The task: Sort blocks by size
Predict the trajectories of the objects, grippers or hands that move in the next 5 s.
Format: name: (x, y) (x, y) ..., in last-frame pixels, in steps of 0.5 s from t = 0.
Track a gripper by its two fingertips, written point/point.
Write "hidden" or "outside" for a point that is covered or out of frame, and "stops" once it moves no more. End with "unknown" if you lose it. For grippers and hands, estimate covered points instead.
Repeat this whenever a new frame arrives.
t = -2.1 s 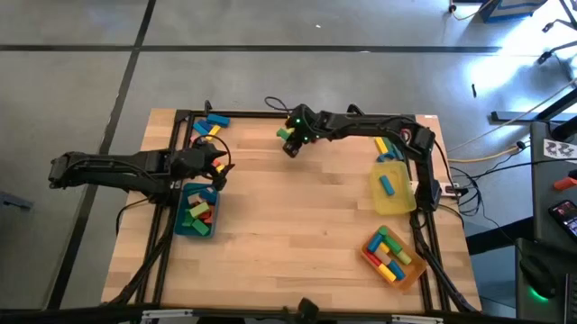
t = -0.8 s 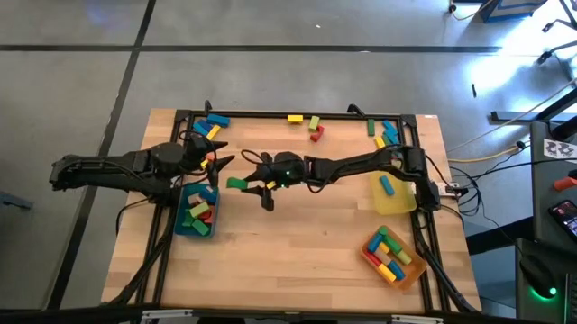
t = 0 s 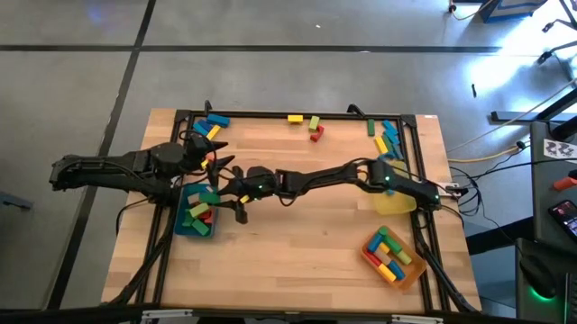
robot's left gripper: (228, 144)/(234, 156) (228, 145)/(234, 156) (228, 145)/(234, 156) (228, 144)/(234, 156) (225, 150)/(231, 162) (217, 153)/(225, 163) (213, 164)/(224, 171) (211, 166)/(222, 174) (210, 161)/(221, 167) (215, 160)/(223, 165) (222, 162)/(223, 164)
robot's right gripper: (215, 205)/(215, 196) (210, 205)/(211, 197) (211, 203)/(212, 195) (221, 211)/(220, 197) (245, 213)/(242, 199) (276, 188)/(280, 174) (281, 174)/(287, 160) (282, 179)/(286, 165) (281, 186)/(284, 172) stops

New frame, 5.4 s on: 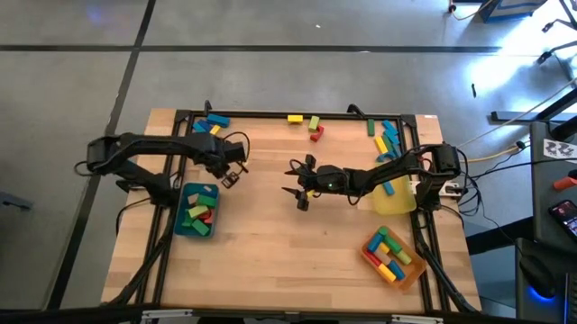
robot's left gripper: (218, 168)/(220, 170) (209, 206)/(210, 209) (202, 221)/(201, 224) (199, 224)/(199, 227) (194, 227)/(196, 235) (220, 206)/(222, 213) (255, 170)/(257, 178) (255, 187)/(256, 195) (240, 195)/(242, 202) (244, 191)/(246, 198) (245, 191)/(247, 198)
robot's right gripper: (282, 187)/(285, 173) (282, 187)/(285, 173) (282, 187)/(285, 173) (282, 187)/(285, 173) (282, 187)/(285, 174) (283, 187)/(286, 174) (283, 188)/(286, 174) (285, 181)/(291, 169) (309, 136)/(320, 128) (321, 126)/(332, 123) (316, 133)/(327, 130)

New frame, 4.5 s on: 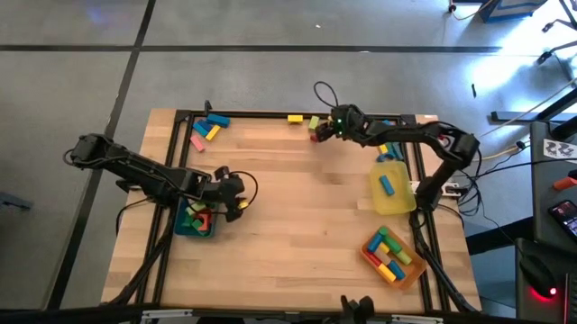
red arch block: (316, 133) (316, 133) (316, 133) hidden hidden hidden (325, 144) (325, 144) (325, 145) hidden (303, 156)
robot's right gripper: (321, 126)/(332, 123) (316, 133)/(327, 130) (319, 135)/(329, 131) (319, 131)/(330, 128) (320, 134)/(330, 131) (322, 138)/(332, 134) (325, 142)/(334, 139) (329, 139)/(331, 138) (328, 137)/(330, 136) (318, 136)/(320, 135) (304, 144)/(305, 143)

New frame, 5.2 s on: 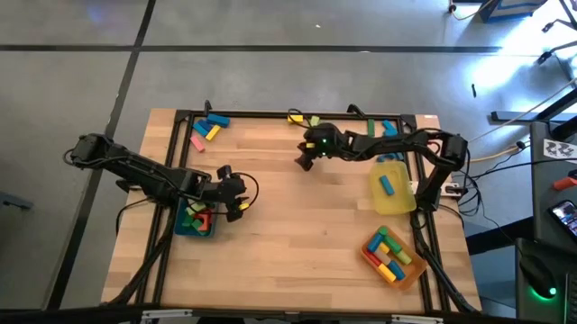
red arch block: (303, 156) (288, 165) (282, 182) (283, 180) (283, 180) (283, 180) (283, 180) (282, 179) (278, 179) (259, 181) (241, 184)
robot's left gripper: (247, 189)/(249, 197) (247, 190)/(249, 197) (250, 192)/(251, 200) (248, 189)/(249, 197) (248, 191)/(249, 199) (248, 191)/(250, 199) (248, 191)/(249, 199) (248, 191)/(249, 199) (248, 191)/(249, 199) (243, 186)/(244, 195) (238, 174)/(238, 183)
robot's right gripper: (298, 148)/(299, 146) (284, 156)/(284, 154) (278, 161)/(278, 159) (279, 163)/(279, 162) (286, 187)/(292, 173) (281, 185)/(290, 171) (280, 188)/(288, 174) (284, 183)/(287, 177) (280, 185)/(283, 178) (261, 188)/(262, 180) (244, 186)/(245, 178)

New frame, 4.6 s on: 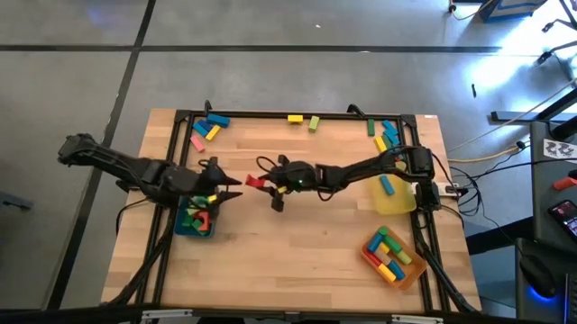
red arch block: (255, 182) (238, 184) (221, 195) (207, 207) (201, 210) stops
robot's left gripper: (242, 184)/(242, 193) (237, 173)/(238, 182) (237, 171)/(238, 180) (237, 171)/(238, 180) (237, 171)/(238, 180) (237, 171)/(238, 180) (232, 166)/(232, 175) (228, 165)/(229, 174) (230, 164)/(231, 173) (234, 163)/(236, 172) (237, 165)/(238, 174)
robot's right gripper: (257, 186)/(259, 179) (240, 188)/(240, 180) (222, 199)/(223, 190) (208, 212)/(207, 203) (204, 212)/(204, 203) (204, 216)/(205, 201) (210, 205)/(210, 189) (230, 183)/(232, 168) (277, 150)/(283, 137) (303, 124)/(314, 117) (311, 119)/(322, 114)

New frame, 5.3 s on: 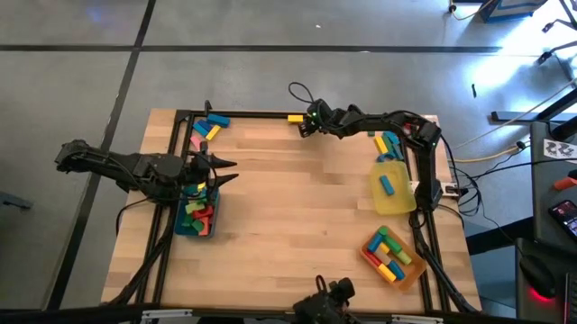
light green arch block: hidden hidden hidden hidden hidden hidden hidden (281, 145) (266, 162) (255, 168) (239, 181)
robot's right gripper: (308, 122)/(319, 118) (309, 126)/(320, 122) (314, 130)/(323, 125) (316, 129)/(321, 126) (316, 129)/(320, 126) (313, 130)/(318, 126) (301, 129)/(306, 125) (278, 147)/(282, 141) (264, 164)/(266, 157) (254, 170)/(256, 163) (232, 182)/(234, 174)

